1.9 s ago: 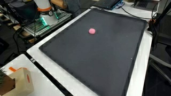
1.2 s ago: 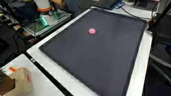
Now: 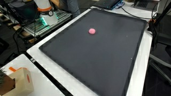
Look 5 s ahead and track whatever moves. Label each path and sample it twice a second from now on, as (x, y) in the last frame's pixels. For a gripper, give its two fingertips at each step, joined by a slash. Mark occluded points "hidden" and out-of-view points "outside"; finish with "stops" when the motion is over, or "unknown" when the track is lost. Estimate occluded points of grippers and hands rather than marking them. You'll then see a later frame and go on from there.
wooden roller with handle: (54, 1) (54, 1) (55, 1) (60, 2) (67, 3) (76, 8) (82, 16) (87, 23) (88, 29) (90, 32) (92, 32)
gripper: outside outside outside outside outside outside (75, 7)/(78, 1) (79, 18)/(82, 12) (80, 25)/(83, 19) (83, 28)/(86, 21) (87, 26)/(90, 21)

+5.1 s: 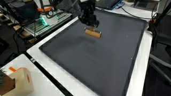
wooden roller with handle: (93, 31) (92, 29) (91, 24) (94, 21) (96, 19) (96, 17) (96, 18) (97, 19) (99, 19) (101, 20) (102, 22)
gripper: (88, 25)/(91, 20) (91, 19)/(93, 16) (94, 13)/(94, 10) (99, 10)/(98, 8) (102, 7)/(100, 6) (102, 6)/(99, 5) (101, 8)/(98, 7) (102, 8)/(99, 7) (103, 9)/(101, 8) (104, 10)/(103, 9) (106, 11)/(105, 9)

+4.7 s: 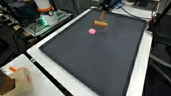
wooden roller with handle: (101, 21) (102, 23) (102, 25) (99, 27) (95, 28) (92, 30) (89, 31) (89, 31) (89, 30) (89, 24) (87, 15)
gripper: (105, 10)/(104, 9) (106, 11)/(106, 9) (103, 15)/(105, 12) (97, 19)/(101, 14) (91, 23)/(95, 17) (86, 25)/(89, 19) (82, 27)/(86, 21) (80, 28)/(84, 22) (81, 27)/(85, 20) (83, 19)/(86, 13) (82, 6)/(84, 1)

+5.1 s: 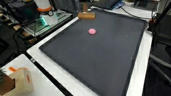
wooden roller with handle: (86, 13) (88, 6) (89, 2) (90, 3) (92, 6) (91, 13) (91, 20) (91, 22) (91, 24) (90, 25) (91, 26)
gripper: (83, 2)/outside outside outside outside outside (93, 5)/(90, 3) (92, 11)/(89, 8) (92, 14)/(90, 12) (92, 17)/(89, 14) (92, 18)/(89, 15) (92, 19)/(90, 16)

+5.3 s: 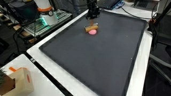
pink dough: (92, 32) (93, 32) (93, 33) (93, 33) (93, 33) (94, 34) (94, 35) (94, 36) (94, 36) (93, 34) (90, 30)
wooden roller with handle: (91, 26) (92, 27) (92, 27) (93, 28) (93, 28) (93, 29) (93, 30) (93, 32) (93, 33) (92, 30) (89, 28)
gripper: (93, 19)/(90, 16) (94, 19)/(91, 16) (94, 20)/(92, 17) (94, 21)/(92, 17) (94, 21)/(92, 18) (94, 22)/(92, 18) (93, 23)/(91, 19) (91, 24)/(89, 21) (91, 26)/(89, 22) (93, 23)/(90, 20) (90, 22)/(88, 18)

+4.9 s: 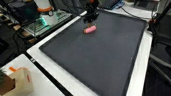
pink dough: (90, 30) (91, 30) (92, 33) (91, 33) (90, 34) (88, 33) (85, 33) (89, 33) (93, 32) (96, 32) (95, 32)
wooden roller with handle: (89, 28) (90, 28) (91, 29) (89, 29) (89, 29) (87, 29) (85, 29) (89, 28) (92, 28) (96, 27) (95, 28)
gripper: (90, 22)/(88, 18) (91, 22)/(88, 18) (92, 23)/(89, 20) (89, 23)/(86, 19) (88, 23)/(86, 19) (86, 21)/(84, 17) (85, 22)/(83, 19) (92, 21)/(89, 18) (93, 22)/(91, 18) (99, 20)/(96, 17) (97, 22)/(94, 18)

